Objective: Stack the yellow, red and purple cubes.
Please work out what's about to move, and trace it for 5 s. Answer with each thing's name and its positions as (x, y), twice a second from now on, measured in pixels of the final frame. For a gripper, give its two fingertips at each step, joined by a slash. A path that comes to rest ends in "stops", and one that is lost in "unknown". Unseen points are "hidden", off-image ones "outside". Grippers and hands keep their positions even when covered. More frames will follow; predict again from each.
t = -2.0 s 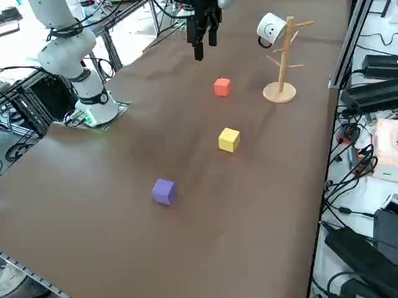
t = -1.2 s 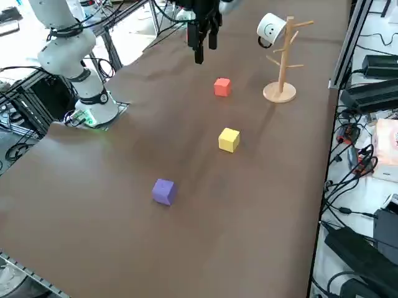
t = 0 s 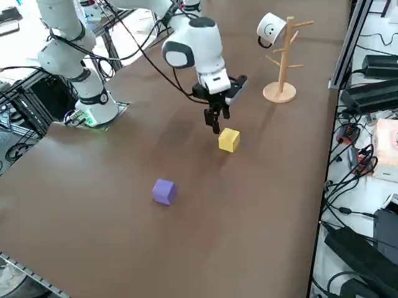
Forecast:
yellow cube: (229, 140) (229, 140) (229, 140) (229, 140) (230, 140) (230, 141) (218, 133) (207, 126) (197, 121) (194, 123) (192, 125)
gripper: (217, 133)/(227, 118) (221, 141)/(231, 127) (223, 142)/(233, 127) (224, 143)/(234, 129) (225, 147)/(234, 132) (226, 147)/(233, 135) (224, 142)/(230, 131) (207, 128)/(213, 118) (193, 126)/(199, 116) (189, 130)/(195, 120) (187, 132)/(194, 120)

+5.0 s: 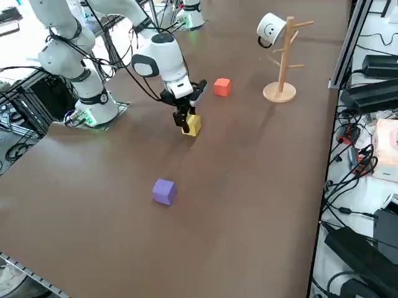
gripper: (187, 132)/(194, 120) (192, 127)/(199, 114) (207, 98)/(215, 85) (213, 89)/(220, 77) (217, 86)/(224, 74) (218, 86)/(226, 74) (218, 89)/(225, 77) (217, 90)/(225, 79) (220, 91)/(226, 82) (222, 90)/(227, 83) (222, 88)/(227, 81)

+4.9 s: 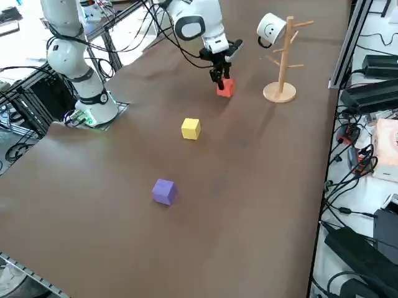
red cube: (225, 88) (217, 97) (208, 106) (197, 116) (192, 118) (189, 117) (187, 116) (189, 113) (189, 113) (188, 114) (187, 115)
gripper: (222, 89)/(228, 82) (218, 91)/(223, 83) (206, 107)/(212, 99) (194, 120)/(199, 111) (185, 119)/(190, 110) (183, 120)/(187, 111) (183, 120)/(187, 111) (186, 116)/(190, 107) (186, 116)/(190, 107) (185, 117)/(189, 108) (184, 119)/(188, 110)

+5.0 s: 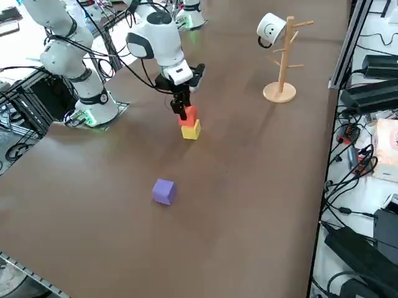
gripper: (184, 119)/(188, 110) (184, 120)/(188, 110) (183, 121)/(188, 109) (181, 122)/(188, 107) (184, 119)/(191, 104) (183, 109)/(190, 93) (162, 142)/(172, 123) (155, 180)/(166, 159) (158, 193)/(168, 172) (157, 197)/(168, 176) (157, 201)/(168, 180)

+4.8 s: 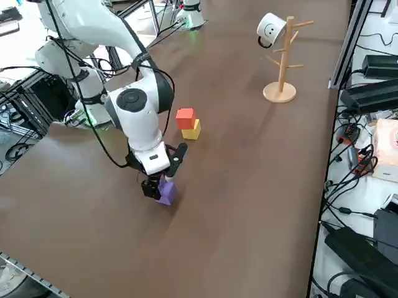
purple cube: (165, 192) (169, 183) (173, 174) (177, 157) (181, 131) (186, 104) stops
gripper: (157, 198)/(167, 177) (158, 202)/(168, 183) (165, 195)/(172, 181) (176, 155)/(182, 141) (179, 122)/(184, 109) (182, 112)/(187, 100) stops

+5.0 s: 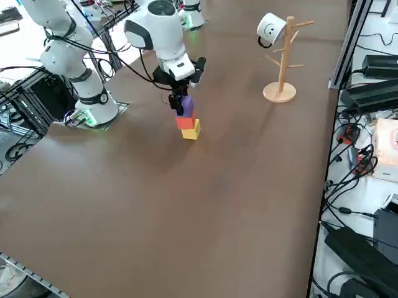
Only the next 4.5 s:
gripper: (180, 115)/(186, 101) (180, 115)/(186, 100) (180, 115)/(186, 99) (181, 113)/(188, 97) (184, 89)/(194, 72) (183, 54)/(196, 37) (175, 38)/(191, 22) (181, 46)/(196, 32) (191, 49)/(205, 35) (193, 48)/(208, 34)

